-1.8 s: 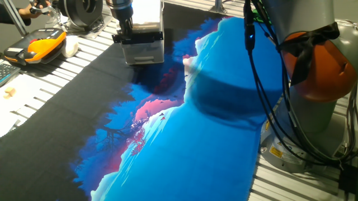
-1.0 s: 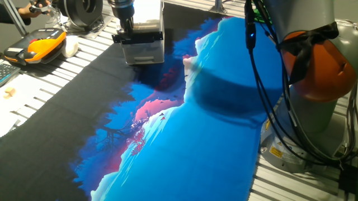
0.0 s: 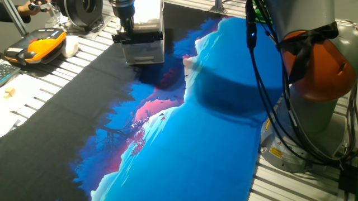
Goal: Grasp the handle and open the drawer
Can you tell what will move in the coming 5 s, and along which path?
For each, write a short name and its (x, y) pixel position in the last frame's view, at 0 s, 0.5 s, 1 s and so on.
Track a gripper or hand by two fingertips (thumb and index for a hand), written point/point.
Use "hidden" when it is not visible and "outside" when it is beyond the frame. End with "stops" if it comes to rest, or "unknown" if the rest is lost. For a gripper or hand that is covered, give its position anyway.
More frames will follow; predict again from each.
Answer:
operator's hand: (39, 2)/(47, 2) (37, 2)/(44, 2) (36, 1)/(44, 1) (36, 1)/(44, 1) (36, 1)/(44, 5) (35, 1)/(45, 6) (34, 0)/(45, 6) (33, 0)/(44, 5) (30, 0)/(42, 3) stops
gripper: (129, 42)/(130, 41) (130, 42)/(130, 41) (130, 42)/(130, 41) (130, 42)/(130, 41) (130, 42)/(130, 41) (129, 38)/(130, 36) (129, 39)/(130, 37) (128, 37)/(128, 36) (125, 32)/(125, 31) stops

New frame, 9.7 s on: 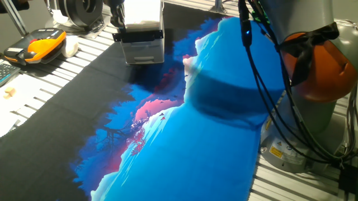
gripper: (123, 31)/(123, 31) (122, 32)/(122, 32) (122, 34)/(122, 34) (125, 35)/(125, 35) (129, 36)/(129, 36) (130, 36)/(130, 36) (130, 37)/(131, 36) (130, 38)/(131, 34) (130, 39)/(132, 34) (131, 40)/(132, 35) (131, 42)/(132, 37)

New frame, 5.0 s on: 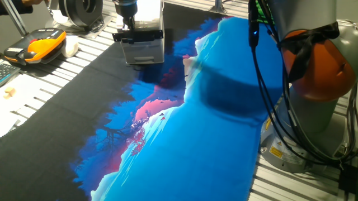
translucent drawer with black handle: (142, 24) (142, 24) (142, 24) (142, 25) (142, 26) (142, 27) (141, 29) (141, 31) (141, 33) (141, 34) (141, 38)
gripper: (131, 42)/(132, 37) (131, 41)/(132, 40) (132, 41)/(132, 40) (131, 41)/(131, 41) (130, 43)/(131, 42) (130, 43)/(130, 42) (129, 45)/(130, 44) (128, 48)/(129, 47) (128, 50)/(128, 49) (128, 52)/(128, 51) (127, 55)/(127, 54)

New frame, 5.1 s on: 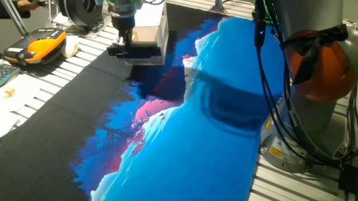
translucent drawer with black handle: (141, 39) (142, 41) (142, 42) (143, 44) (142, 44) (141, 43) (141, 44) (140, 44) (140, 45) (140, 46) (139, 47)
gripper: (127, 56)/(127, 55) (126, 60)/(127, 59) (126, 61)/(126, 60) (126, 63)/(126, 62) (125, 63)/(125, 62) (123, 61)/(123, 60) (121, 61)/(122, 60) (121, 62)/(122, 61) (121, 62)/(122, 61) (121, 63)/(122, 62) (120, 66)/(121, 65)

